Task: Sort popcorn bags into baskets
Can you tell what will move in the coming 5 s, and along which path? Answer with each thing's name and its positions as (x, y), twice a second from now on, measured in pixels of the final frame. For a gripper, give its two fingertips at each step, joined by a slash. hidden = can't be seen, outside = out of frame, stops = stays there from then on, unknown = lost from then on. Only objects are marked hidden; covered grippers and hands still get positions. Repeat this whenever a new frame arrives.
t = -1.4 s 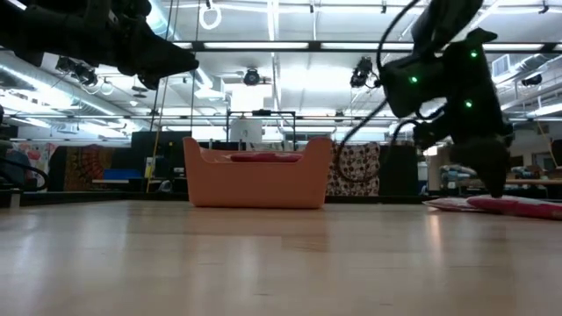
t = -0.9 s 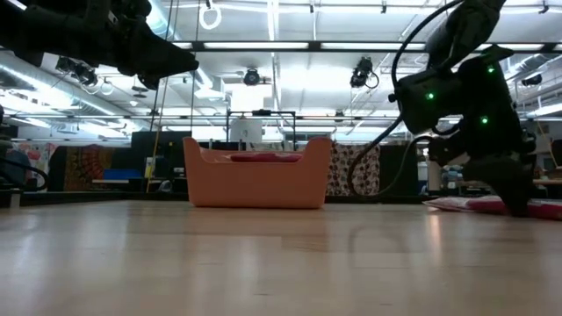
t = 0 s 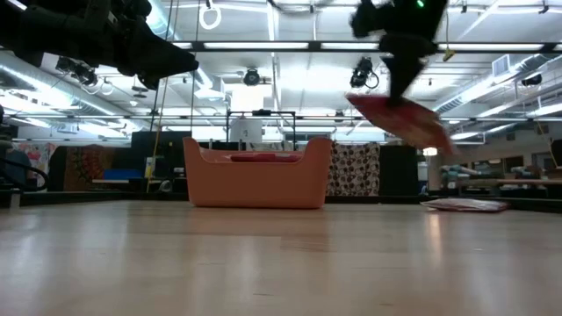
red popcorn bag: (402, 122) (289, 104) (270, 153) stops
red popcorn bag: (465, 205) (465, 205) (465, 205) (465, 205) (465, 205) (466, 205) (444, 190) (358, 131) (319, 137) (281, 143) (266, 146)
robot's right gripper: (391, 108)/(391, 108) (282, 86)/(282, 86) (283, 120)/(285, 118) (380, 152)/(381, 148) (435, 190)/(439, 183) (455, 214)/(458, 206) (438, 189)/(438, 189) (349, 86)/(349, 86) (279, 78)/(279, 78) (301, 136)/(299, 133) (340, 106)/(340, 102)

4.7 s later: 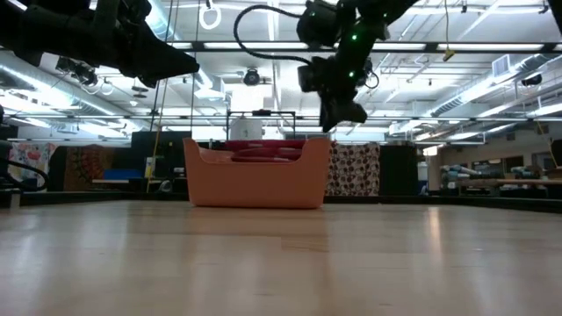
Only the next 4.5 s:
robot's left gripper: (200, 65)/(198, 61) (201, 44)/(199, 39) (183, 47)/(181, 42) (174, 54)/(173, 53) (161, 51)/(161, 50) (151, 45)/(150, 45) stops
robot's right gripper: (323, 129)/(321, 123) (363, 108)/(365, 105) (380, 104)/(382, 107) (400, 77)/(400, 85) (418, 85)/(418, 94) (420, 77)/(421, 85) stops

